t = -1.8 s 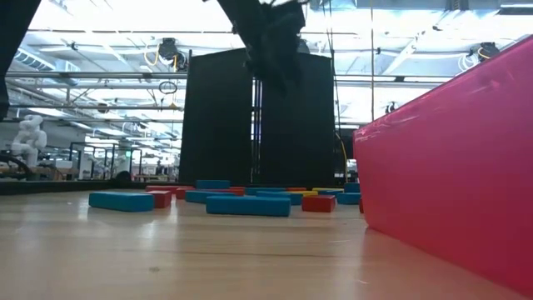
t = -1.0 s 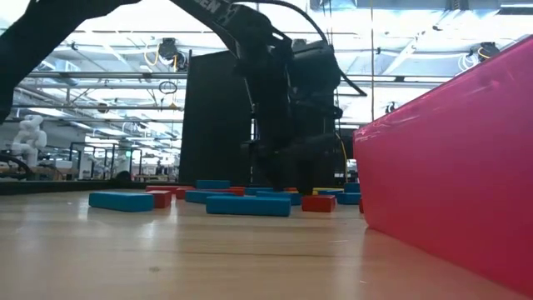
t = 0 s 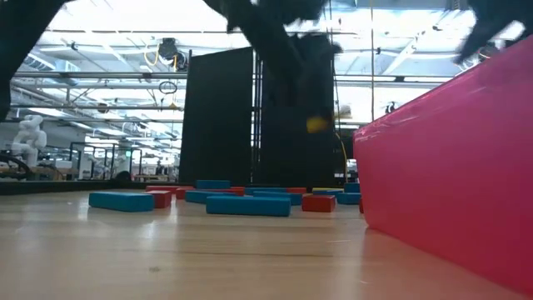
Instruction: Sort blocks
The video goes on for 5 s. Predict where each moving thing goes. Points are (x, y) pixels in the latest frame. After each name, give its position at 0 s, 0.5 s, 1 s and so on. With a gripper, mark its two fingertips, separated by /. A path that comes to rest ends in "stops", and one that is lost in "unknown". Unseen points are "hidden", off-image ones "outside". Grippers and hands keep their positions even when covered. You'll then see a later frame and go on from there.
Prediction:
yellow block: (317, 124) (341, 3) hidden hidden hidden hidden hidden hidden hidden hidden hidden
left gripper: (310, 127)/(326, 122) (338, 7)/(347, 0) outside outside outside outside outside outside outside (329, 46)/(341, 25) (326, 55)/(337, 36)
right gripper: (457, 62)/(503, 52) (401, 7)/(421, 0) outside outside outside outside outside outside outside (521, 40)/(531, 42) outside

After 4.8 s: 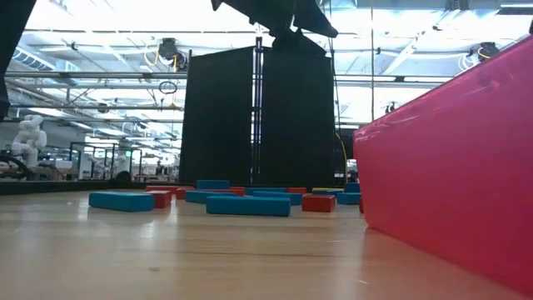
left gripper: (326, 53)/(338, 34) (325, 57)/(336, 37) (306, 102)/(323, 95) (304, 108)/(327, 100) (287, 119)/(312, 113) (276, 112)/(320, 105) (249, 46)/(291, 28) (207, 4)/(233, 0) (197, 8)/(230, 0) (192, 10)/(234, 3) (187, 12)/(227, 12)
right gripper: outside outside outside outside outside outside (405, 71)/(415, 73) (352, 125)/(364, 127) (337, 154)/(351, 157) (346, 171)/(361, 171) (356, 178)/(369, 178)

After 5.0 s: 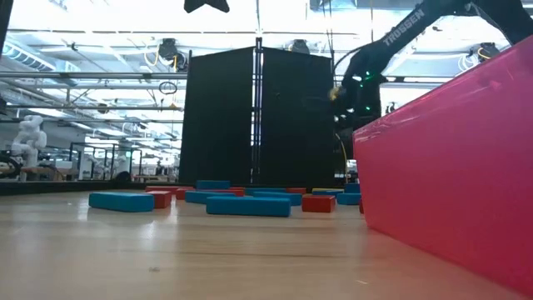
right gripper: (356, 178)/(369, 178) (365, 184)/(378, 184) (368, 190)/(382, 190) (365, 193)/(379, 193) (365, 194)/(376, 194) (408, 148)/(419, 148) (473, 115)/(486, 115) (514, 100)/(529, 100) outside outside (388, 76)/(399, 82)

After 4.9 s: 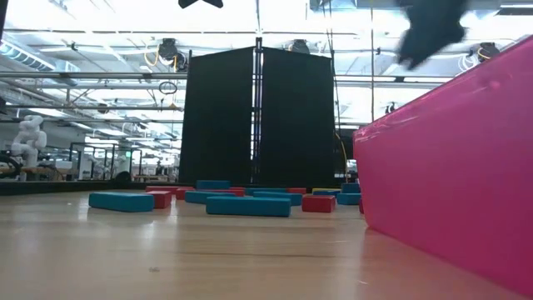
left gripper: (182, 7)/(222, 7) (178, 9)/(217, 10) (176, 9)/(214, 12) (174, 10)/(212, 13) (172, 10)/(210, 15) (172, 10)/(210, 16) (174, 9)/(213, 14) (177, 7)/(218, 11) (201, 21)/(245, 22) (310, 137)/(322, 138) (331, 165)/(350, 161)
right gripper: (398, 62)/(410, 69) (346, 129)/(354, 131) (344, 137)/(353, 139) (342, 145)/(352, 148) (340, 153)/(351, 157) (343, 164)/(356, 166) (348, 176)/(362, 178) (356, 190)/(368, 191) (370, 158)/(380, 160) (401, 54)/(407, 58) (412, 43)/(417, 45)

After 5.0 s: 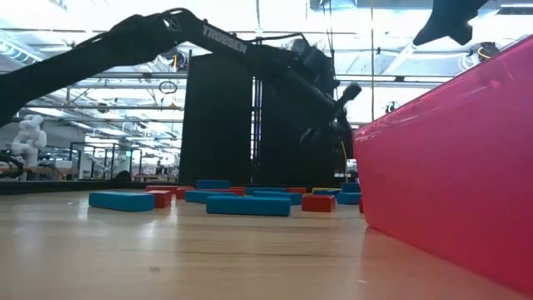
red block: hidden hidden hidden hidden hidden hidden hidden hidden (379, 123) (414, 94) (446, 78)
left gripper: (331, 165)/(350, 161) (281, 133)/(301, 127) (264, 153)/(281, 150) (286, 128)/(306, 124) (304, 107)/(326, 103) outside outside outside outside outside outside
right gripper: (412, 43)/(417, 45) (413, 43)/(418, 46) (413, 43)/(418, 46) (412, 71)/(418, 73) (409, 100)/(416, 102) (399, 133)/(412, 134) (389, 167)/(407, 167) (391, 195)/(407, 195) (378, 140)/(386, 141) (401, 97)/(409, 101) (432, 83)/(443, 84)

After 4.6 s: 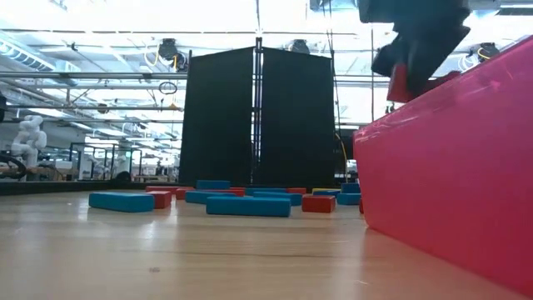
red block: (423, 87) (451, 75) hidden hidden hidden hidden hidden hidden hidden hidden hidden
red block: hidden hidden hidden hidden hidden hidden hidden (382, 51) (477, 52) (471, 71) hidden
right gripper: (408, 90)/(416, 95) (438, 81)/(450, 81) (461, 91)/(500, 86) (397, 99)/(419, 93) (394, 166)/(417, 165) (401, 193)/(420, 193) (379, 147)/(384, 149) (377, 60)/(378, 63) (464, 65)/(484, 65) (458, 85)/(484, 79) (427, 103)/(456, 90)

